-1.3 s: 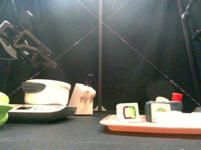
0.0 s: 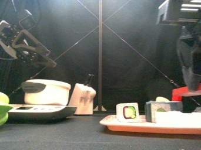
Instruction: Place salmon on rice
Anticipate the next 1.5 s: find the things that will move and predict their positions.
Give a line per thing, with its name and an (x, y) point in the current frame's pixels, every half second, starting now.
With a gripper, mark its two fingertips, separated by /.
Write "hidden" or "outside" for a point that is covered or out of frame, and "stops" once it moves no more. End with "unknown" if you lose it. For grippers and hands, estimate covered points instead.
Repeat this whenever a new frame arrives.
red salmon slice: (192, 91) (175, 98) (178, 107) (178, 108)
robot's right gripper: (181, 81)/outside (161, 91)/(192, 95) (162, 98)/(194, 103) (158, 99)/(197, 105)

